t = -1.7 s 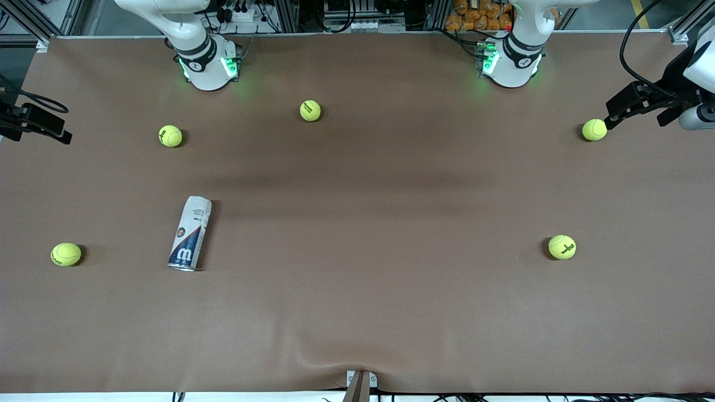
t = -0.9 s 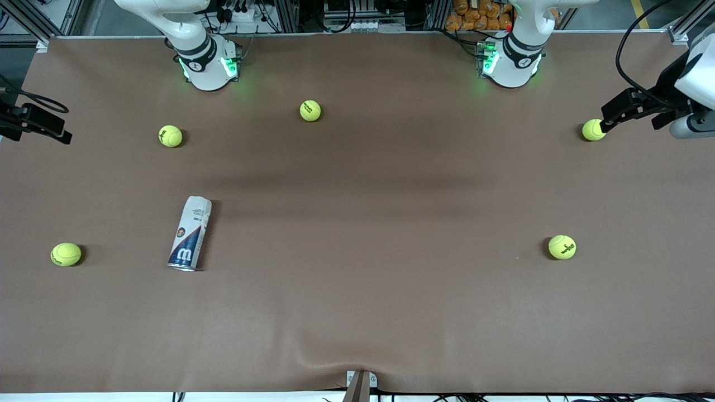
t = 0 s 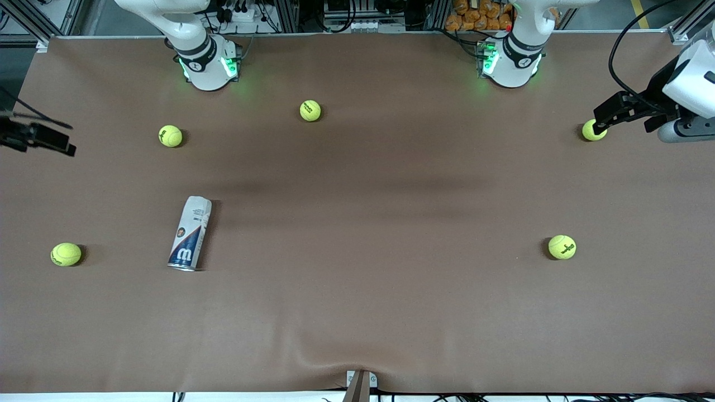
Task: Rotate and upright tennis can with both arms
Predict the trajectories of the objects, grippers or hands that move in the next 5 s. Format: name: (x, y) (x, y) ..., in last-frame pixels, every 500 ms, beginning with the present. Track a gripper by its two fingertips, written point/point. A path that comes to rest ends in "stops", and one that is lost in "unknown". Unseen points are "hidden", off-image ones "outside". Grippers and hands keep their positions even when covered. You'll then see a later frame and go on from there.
robot's right gripper: (29, 148)/(73, 152) (84, 190)/(123, 192) (126, 214)/(160, 215) (154, 224)/(184, 224) (166, 226)/(194, 228) (175, 231)/(203, 232) (176, 230)/(204, 232) (179, 230)/(203, 232) (179, 231)/(202, 232) (176, 233)/(200, 234) (171, 235)/(196, 235)

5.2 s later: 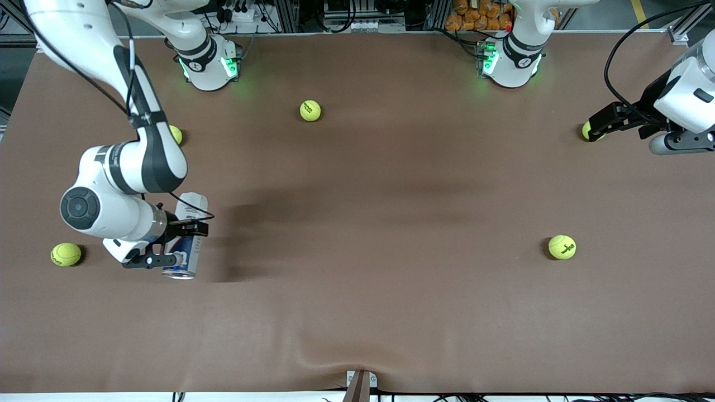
white and blue tennis can: (187, 236) (236, 228) (285, 220) (340, 201) (372, 189) (385, 181) (385, 190) stops
robot's right gripper: (177, 235)/(203, 233) (217, 237)/(245, 230) (265, 227)/(292, 213) (336, 205)/(354, 185) (366, 206)/(371, 184) (386, 193)/(386, 172) (383, 205)/(382, 184) (383, 208)/(381, 188) (383, 210)/(381, 186) (386, 209)/(384, 185) (387, 202)/(385, 178)

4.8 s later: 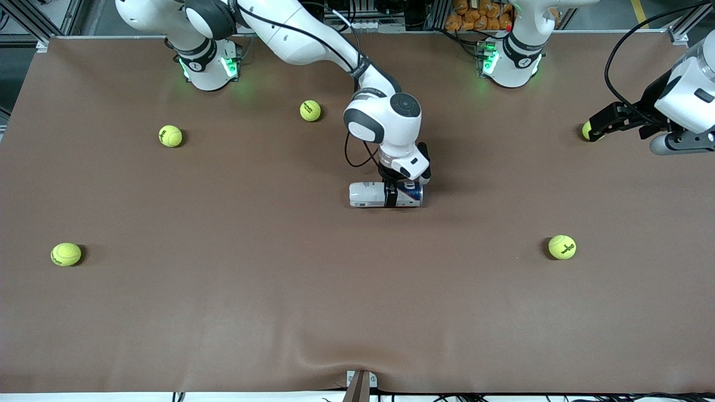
robot's left gripper: (592, 138)/(639, 135) (594, 138)/(640, 135) (595, 138)/(641, 135) (595, 138)/(641, 135) (594, 138)/(640, 135) (594, 138)/(640, 135) (594, 138)/(640, 135) (594, 138)/(640, 135) (588, 138)/(634, 135) (543, 160)/(579, 160) (486, 196)/(512, 192)
robot's right gripper: (387, 207)/(385, 183) (390, 196)/(388, 171) (380, 201)/(382, 174) (314, 246)/(329, 216) (211, 263)/(243, 234) (110, 241)/(153, 216) (47, 191)/(95, 176) (22, 145)/(72, 142) (15, 129)/(63, 132) (12, 128)/(59, 132) (7, 124)/(53, 129)

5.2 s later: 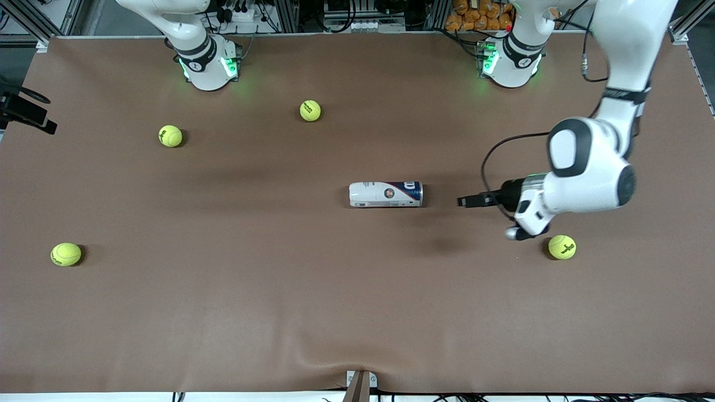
white and blue tennis can: (385, 194) (385, 194) (385, 194) (385, 194) (385, 192) (389, 194) (388, 190) (378, 186) (355, 184) (340, 189) (338, 190)
robot's left gripper: (460, 202)/(482, 197) (428, 204)/(446, 199) (417, 202)/(429, 199) (411, 198)/(418, 196) (403, 190)/(405, 189) (406, 194)/(407, 193) (400, 194)/(401, 193) (387, 194)/(388, 193) (353, 186)/(355, 184) (338, 191)/(340, 190) (334, 189)/(336, 188)

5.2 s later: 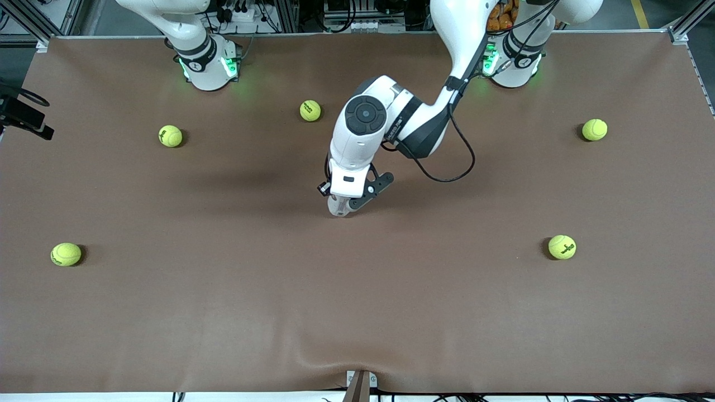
robot's left gripper: (336, 190)/(337, 188) (332, 189)/(338, 185) (320, 193)/(344, 177) (320, 187)/(349, 170) (375, 188)/(407, 167) (484, 173)/(521, 149) (573, 166)/(615, 147) (603, 163)/(647, 150) (632, 156)/(676, 147) (637, 152)/(681, 144) (642, 147)/(688, 139)
robot's right gripper: (3, 132)/(50, 135) (5, 131)/(52, 135) (7, 130)/(54, 131) (17, 132)/(65, 131) stops

